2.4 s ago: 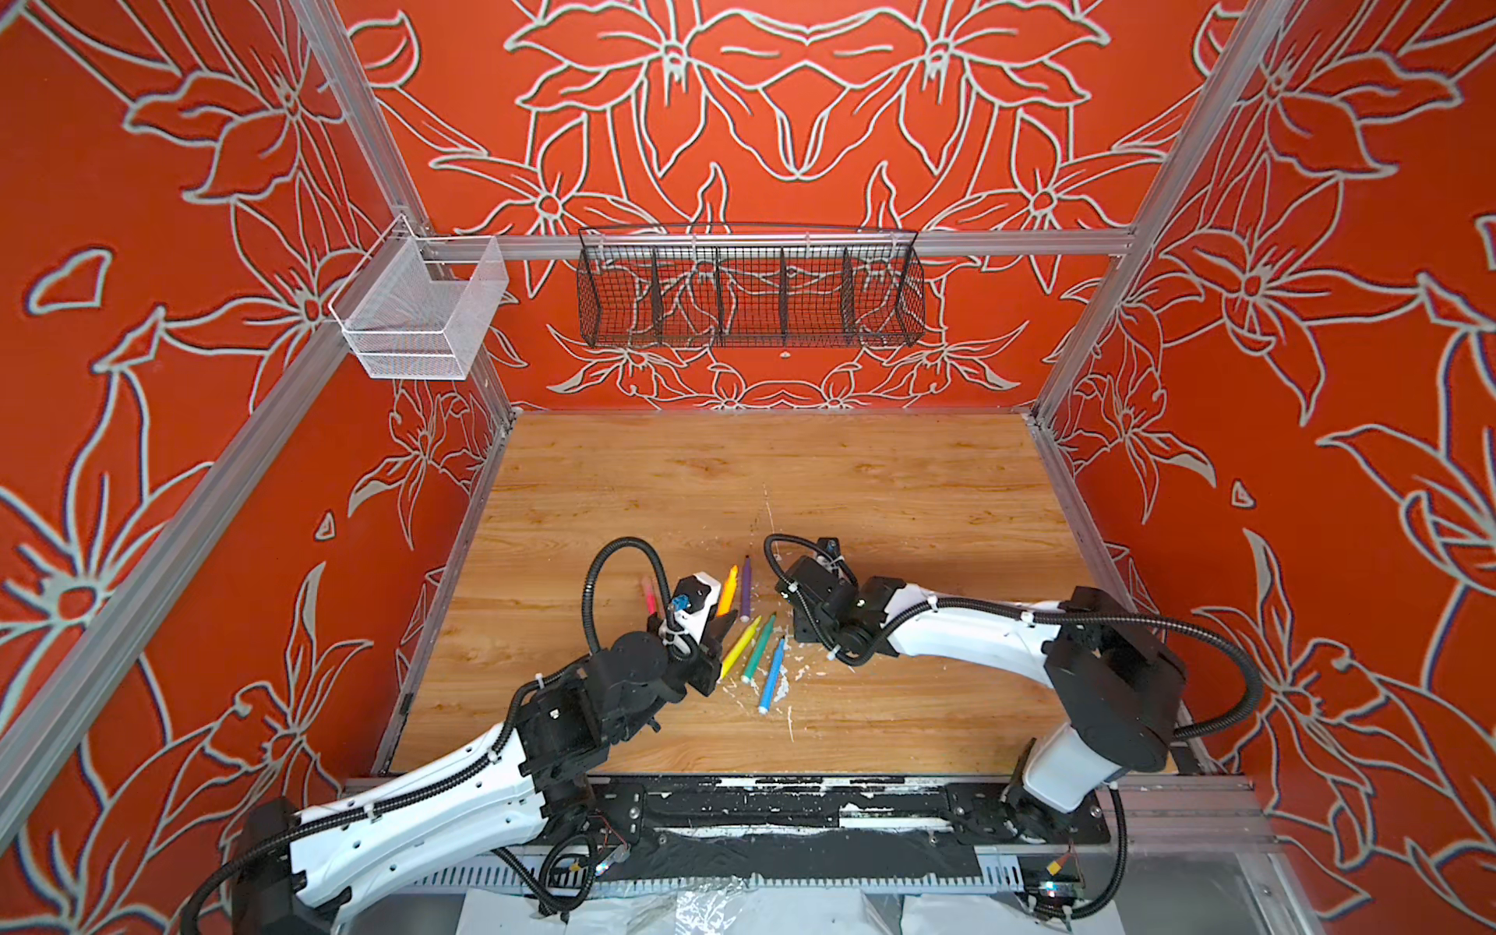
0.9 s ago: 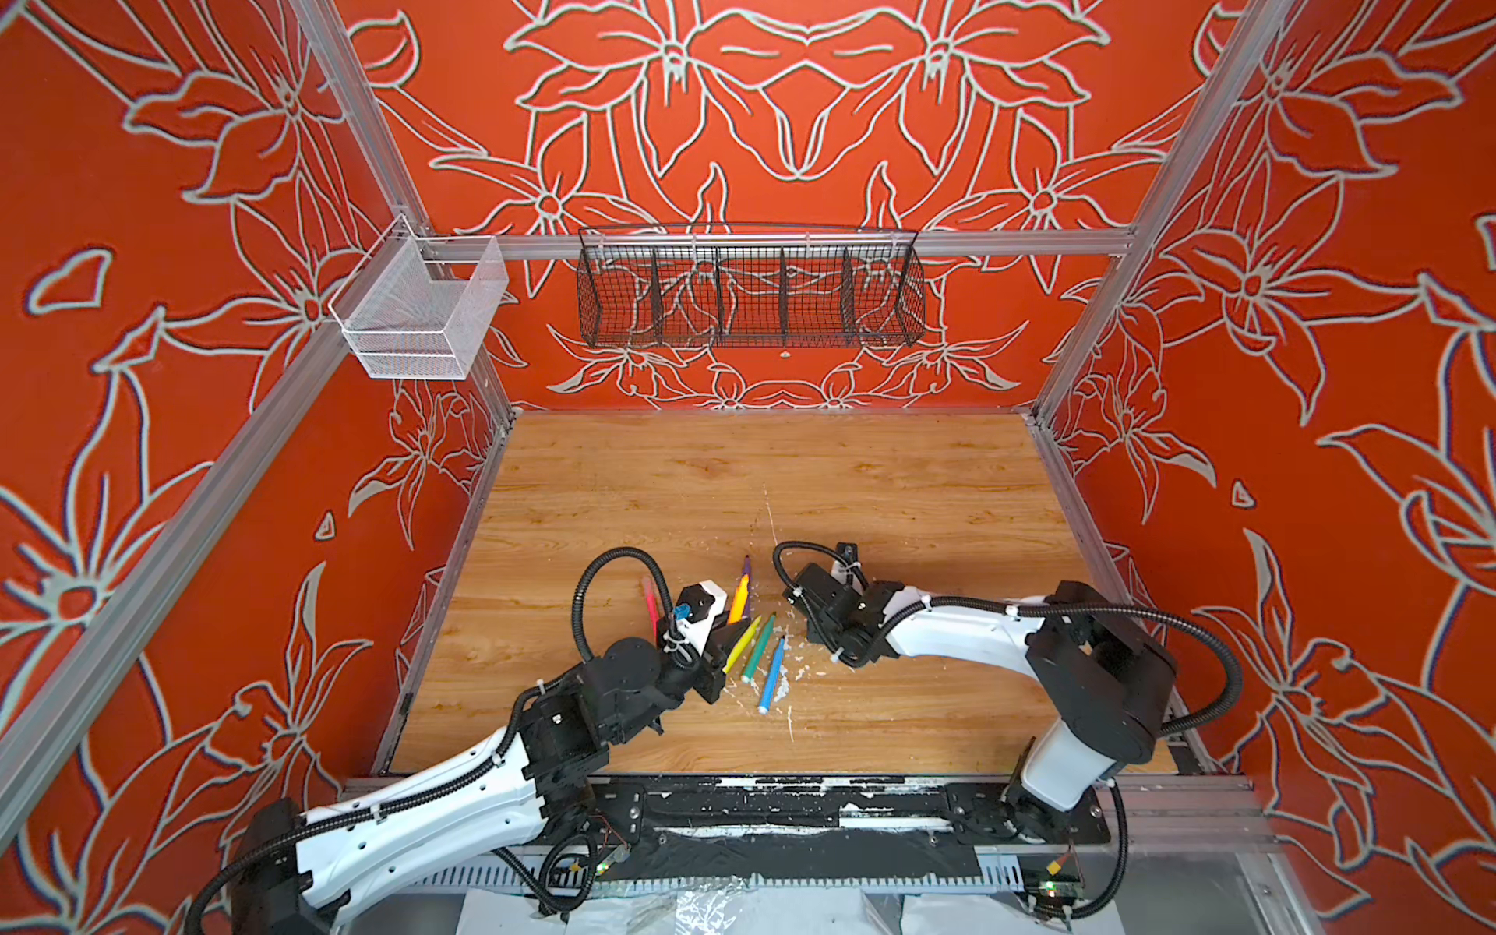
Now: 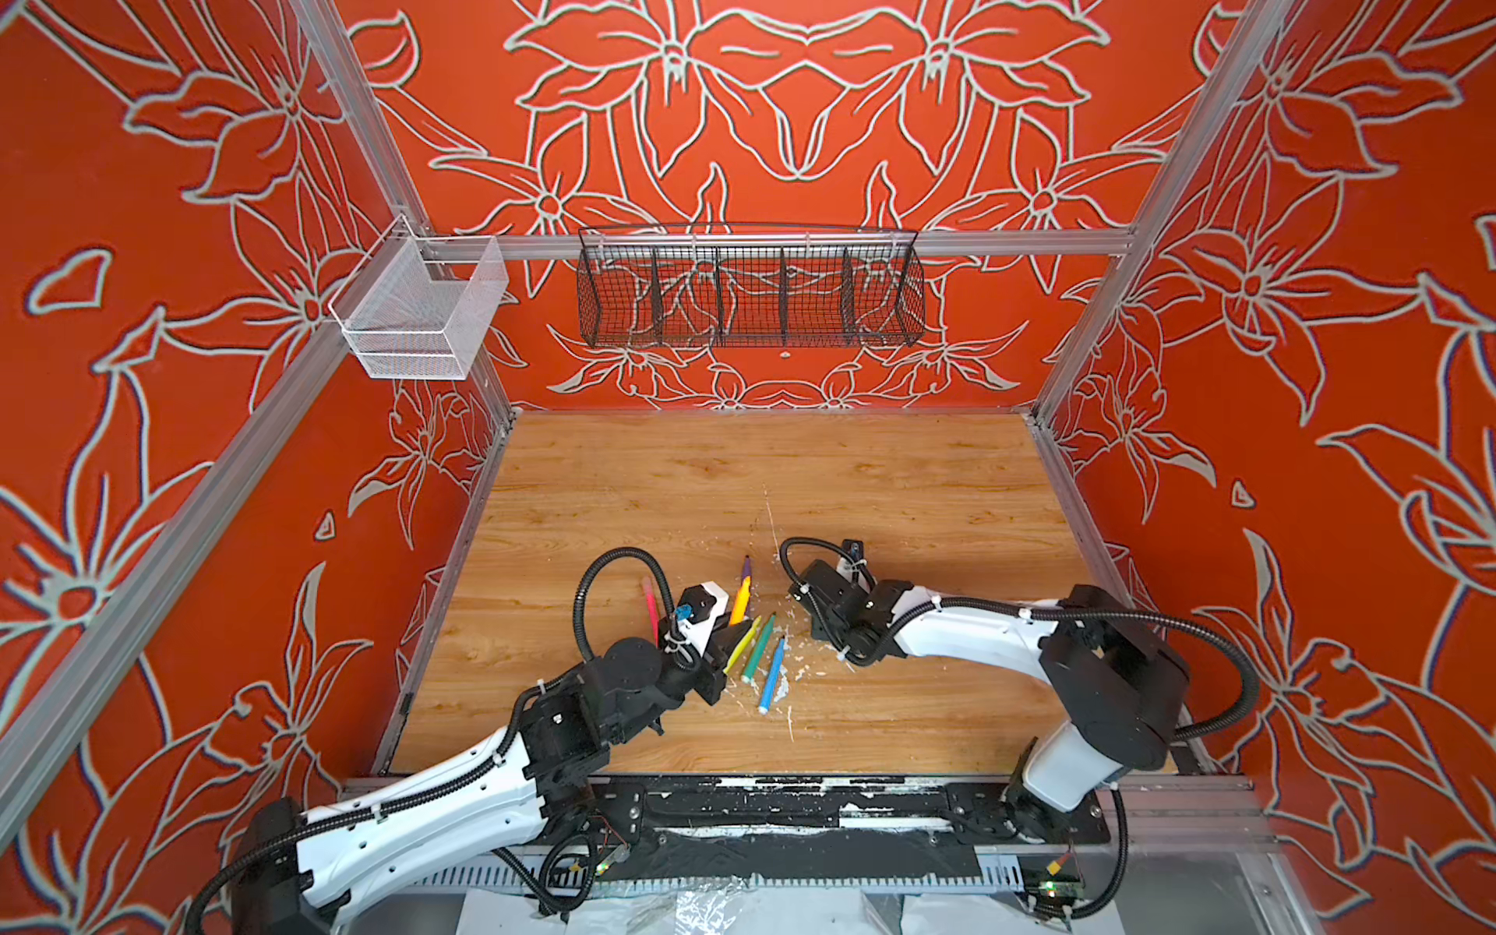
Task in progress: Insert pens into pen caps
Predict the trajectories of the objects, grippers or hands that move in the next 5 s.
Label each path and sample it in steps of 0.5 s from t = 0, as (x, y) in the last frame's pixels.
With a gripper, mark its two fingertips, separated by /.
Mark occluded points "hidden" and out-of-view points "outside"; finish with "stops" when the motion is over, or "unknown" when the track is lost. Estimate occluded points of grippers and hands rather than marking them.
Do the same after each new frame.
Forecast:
orange pen: (739, 605) (739, 605) (739, 605) (739, 605) (744, 608) (761, 615) (766, 605) stops
left gripper: (741, 619)/(750, 626) (741, 619)/(750, 626) (741, 619)/(750, 626) (741, 619)/(750, 626) (747, 622)/(756, 629) (764, 628)/(774, 636) (770, 622)/(779, 630) stops
right gripper: (811, 626)/(827, 647) (814, 624)/(827, 641) (817, 621)/(827, 632) (818, 619)/(825, 626) (822, 615)/(829, 622) (831, 586)/(834, 594) (816, 556)/(815, 564) (803, 536)/(798, 545) (792, 537)/(786, 546) (783, 541)/(777, 550) (779, 551)/(775, 560)

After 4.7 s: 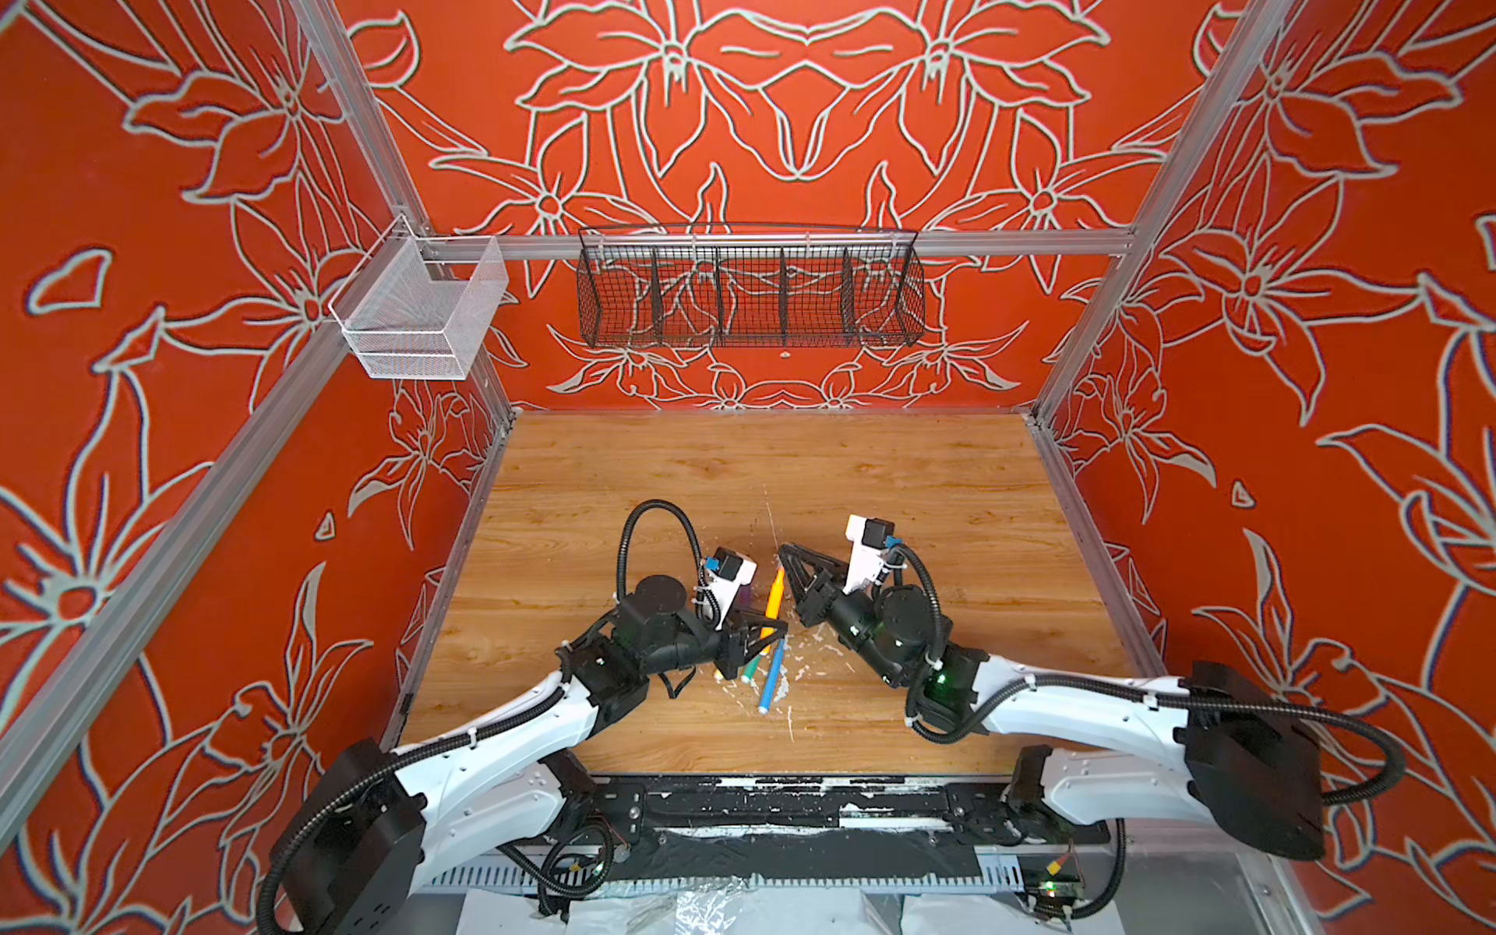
orange pen: (774, 601) (771, 601) (762, 601) (762, 596) (761, 598) (760, 602) (760, 603) (769, 584) (773, 574) (772, 571) (743, 582)
left gripper: (778, 619)/(788, 629) (778, 619)/(788, 629) (769, 617)/(776, 626) (769, 615)/(778, 624) (768, 617)/(777, 626) (767, 621)/(774, 630) (767, 622)/(774, 631) (776, 599)/(785, 609) (781, 587)/(790, 596) (778, 583)/(787, 593) (747, 597)/(758, 605)
right gripper: (781, 545)/(776, 554) (778, 556)/(774, 566) (771, 575)/(762, 582) (797, 575)/(769, 594) (804, 552)/(782, 561) (777, 548)/(761, 553) (766, 549)/(754, 555) (776, 525)/(766, 534) (784, 512)/(774, 521) (785, 509)/(776, 516) (796, 527)/(775, 536)

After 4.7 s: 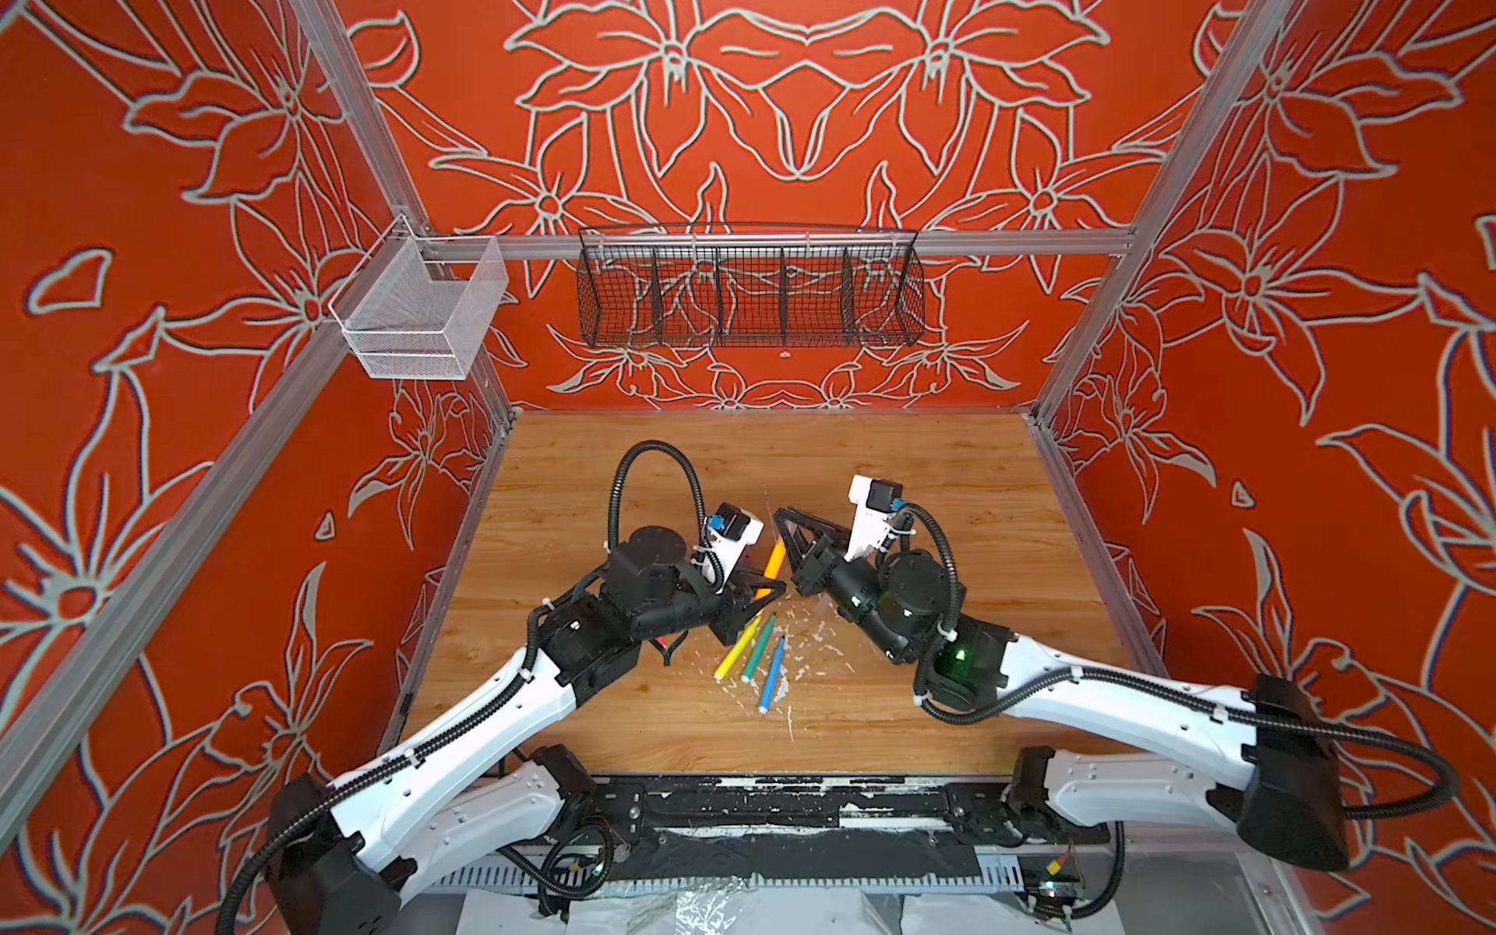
orange pen: (771, 570) (725, 590) (689, 609) (694, 624) hidden hidden (711, 643) stops
translucent pinkish pen cap: (783, 538) (730, 558) (687, 575) hidden hidden hidden hidden hidden hidden hidden hidden
left gripper: (776, 582)/(785, 591) (728, 607)/(740, 613) (690, 628)/(704, 632) (691, 636)/(705, 638) (699, 647)/(715, 647) (699, 625)/(719, 624) (707, 607)/(730, 605) (734, 610)/(761, 611) (740, 614)/(767, 616) (740, 605)/(762, 608) (743, 604)/(759, 607)
right gripper: (785, 507)/(776, 514) (802, 541)/(773, 551) (813, 570)/(768, 583) (806, 581)/(761, 597) (832, 587)/(781, 601) (839, 582)/(788, 590) (847, 579)/(802, 581) (860, 586)/(827, 583) (863, 592)/(834, 593) stops

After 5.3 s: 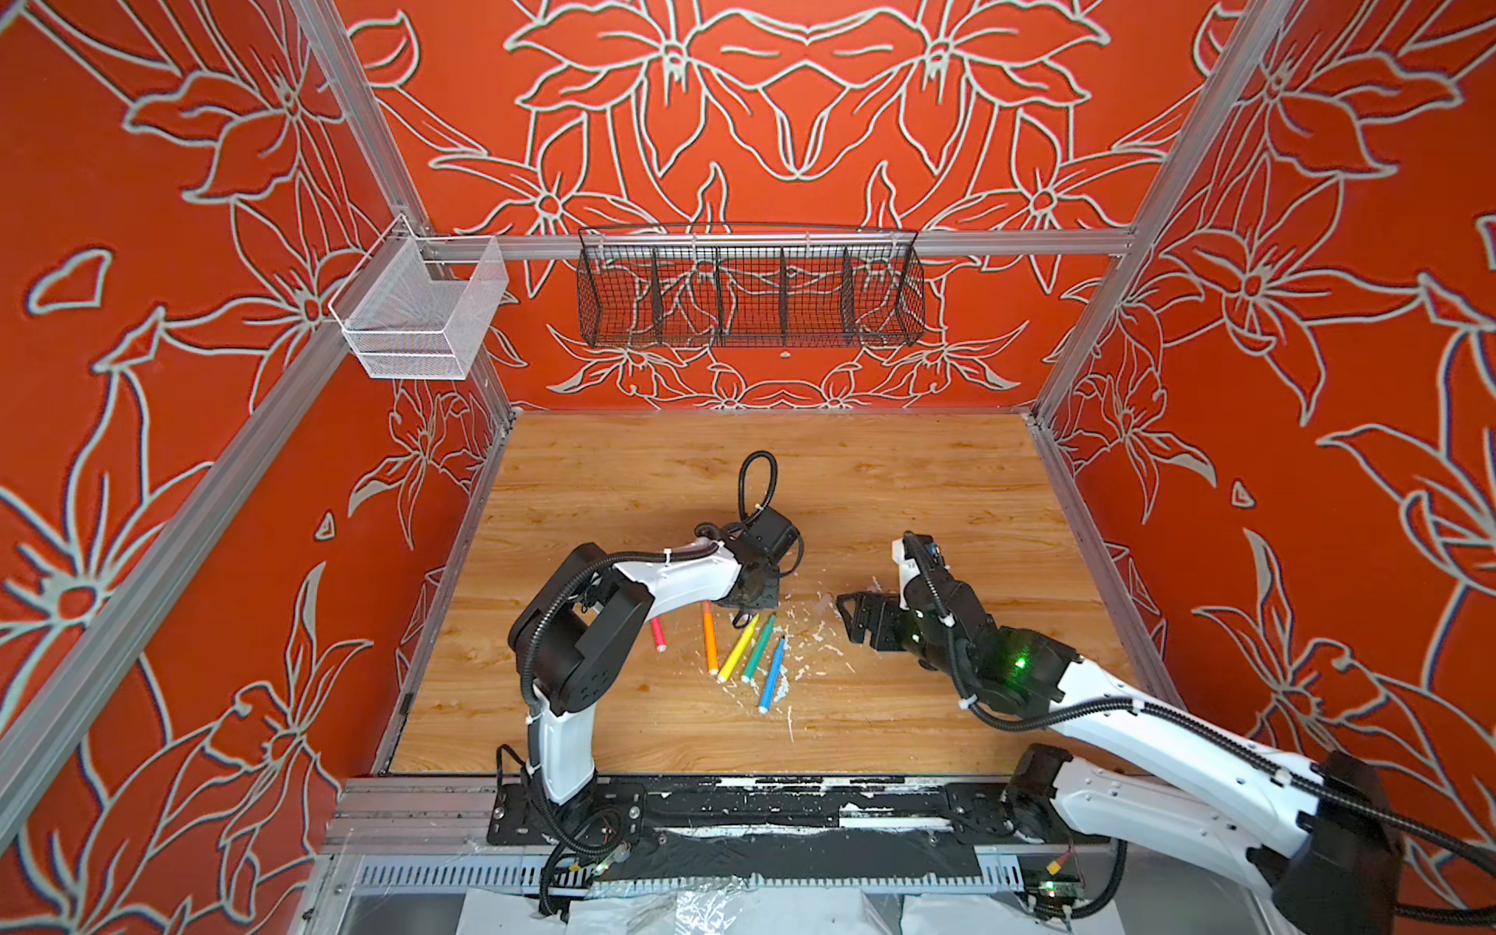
purple pen: hidden hidden hidden hidden (822, 608) (820, 608) (823, 603) (758, 575) (716, 564) (725, 585) (744, 614)
left gripper: (746, 603)/(757, 605) (764, 598)/(776, 603) (781, 608)/(793, 614) (798, 618)/(809, 625) (811, 626)/(823, 633) (811, 626)/(823, 633) (813, 619)/(823, 626) (756, 594)/(768, 598) (719, 581)/(731, 585) (730, 598)/(742, 604) (751, 624)/(763, 632)
right gripper: (865, 596)/(837, 598) (874, 598)/(841, 594) (862, 593)/(831, 594) (849, 588)/(821, 594) (838, 584)/(813, 594) (834, 584)/(809, 594) (839, 582)/(816, 591) (825, 593)/(792, 600) (805, 608)/(766, 615) (798, 609)/(781, 616) (799, 606)/(816, 615)

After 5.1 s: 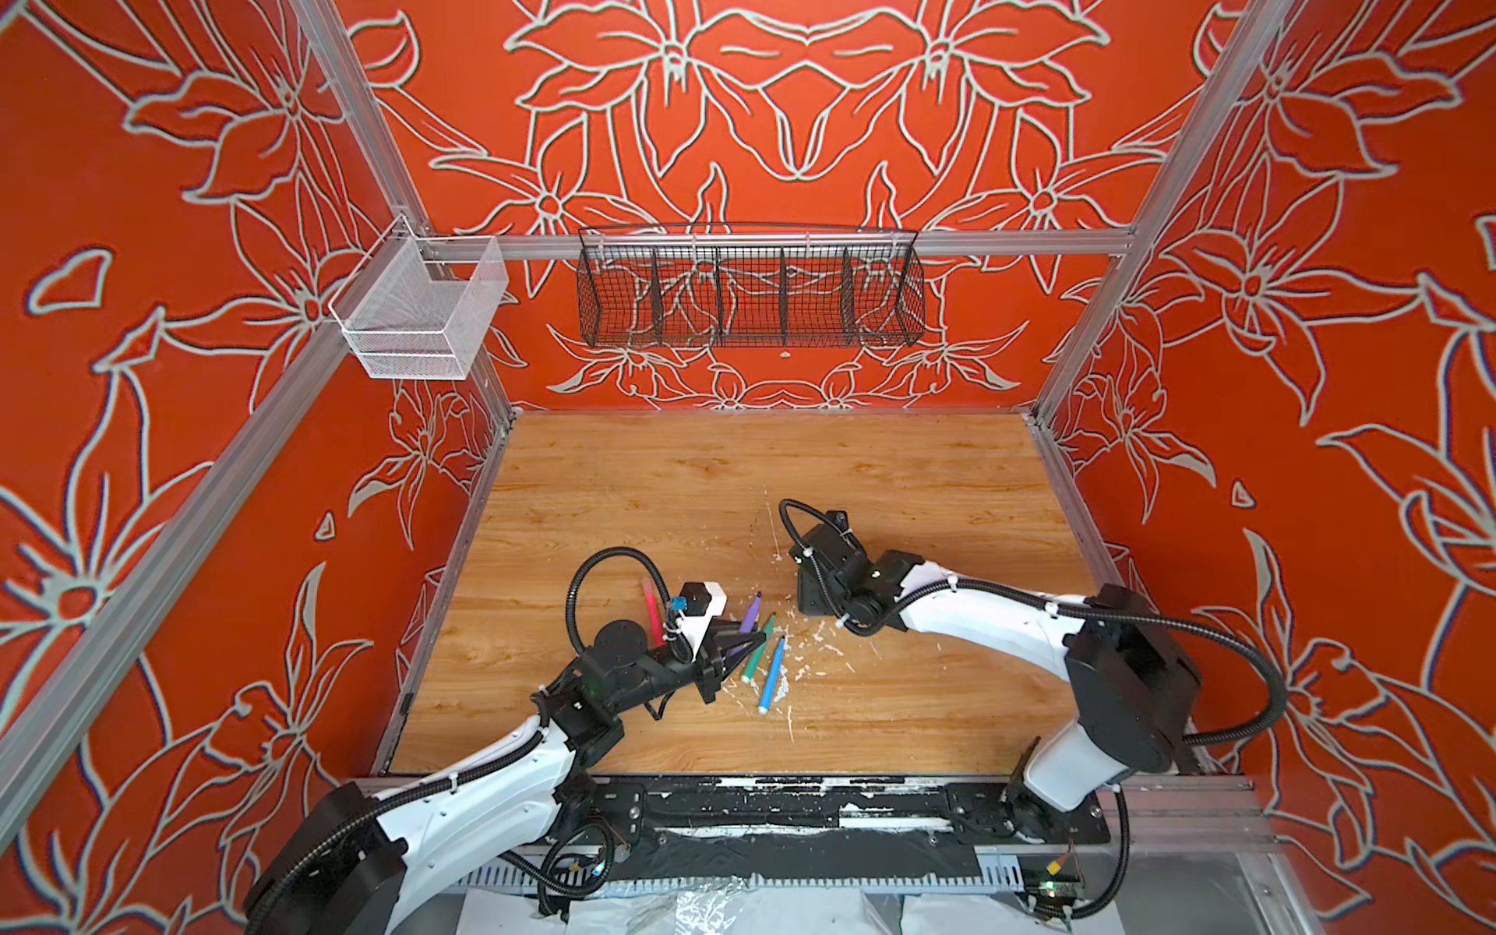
purple pen: (748, 619) (745, 616) (742, 615) (737, 615) (736, 614) (743, 610) (755, 587) (767, 590) stops
clear pen cap: hidden hidden hidden hidden hidden hidden hidden (827, 533) (801, 540) (783, 543) (781, 544)
left gripper: (755, 629)/(767, 638) (754, 626)/(766, 633) (751, 623)/(762, 630) (747, 622)/(759, 629) (746, 621)/(758, 629) (750, 619)/(762, 629) (764, 596)/(776, 603) (777, 601)/(788, 610) stops
right gripper: (799, 605)/(823, 615) (797, 604)/(820, 613) (801, 608)/(818, 616) (806, 610)/(817, 616) (807, 605)/(816, 612) (811, 605)/(818, 612) (837, 552)/(832, 561) (835, 525)/(829, 533) (807, 522)/(801, 531) (789, 525)/(783, 534) (788, 525)/(782, 534)

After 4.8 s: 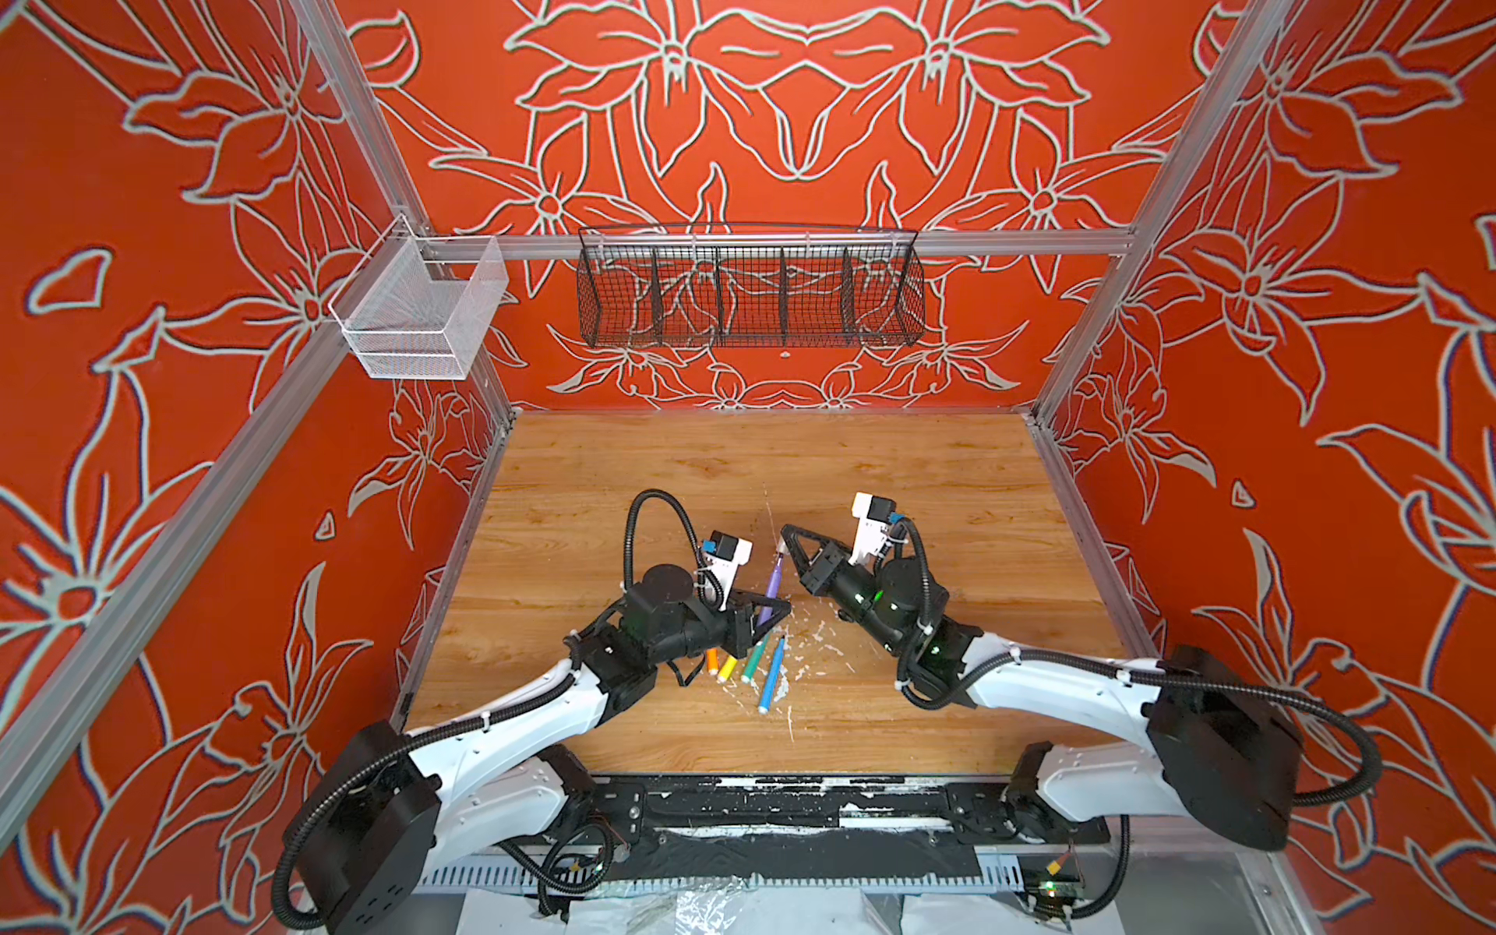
purple pen: (771, 589) (769, 587) (769, 589) (767, 589) (764, 589) (769, 598) (763, 603) (768, 601) (782, 593) (789, 587) (768, 555)
clear pen cap: (781, 542) (781, 547) (778, 554) (774, 556) (774, 554) (778, 566) (772, 573) (779, 571) (797, 563) (805, 557) (779, 522)
left gripper: (781, 598)/(790, 608) (778, 596)/(790, 605) (781, 601)/(790, 610) (776, 601)/(788, 610) (776, 601)/(785, 610) (776, 612)/(785, 622) (774, 612)/(783, 620) (778, 611)/(787, 620) (792, 604)/(801, 614) (798, 598)/(808, 607) (777, 564)/(788, 573)
right gripper: (788, 524)/(781, 533) (788, 528)/(783, 535) (783, 538)/(776, 547) (776, 549)/(769, 556) (785, 554)/(769, 563) (781, 524)/(764, 528) (773, 541)/(760, 545) (777, 540)/(765, 545) (796, 529)/(786, 535) (805, 520)/(796, 529) (802, 548)/(784, 555)

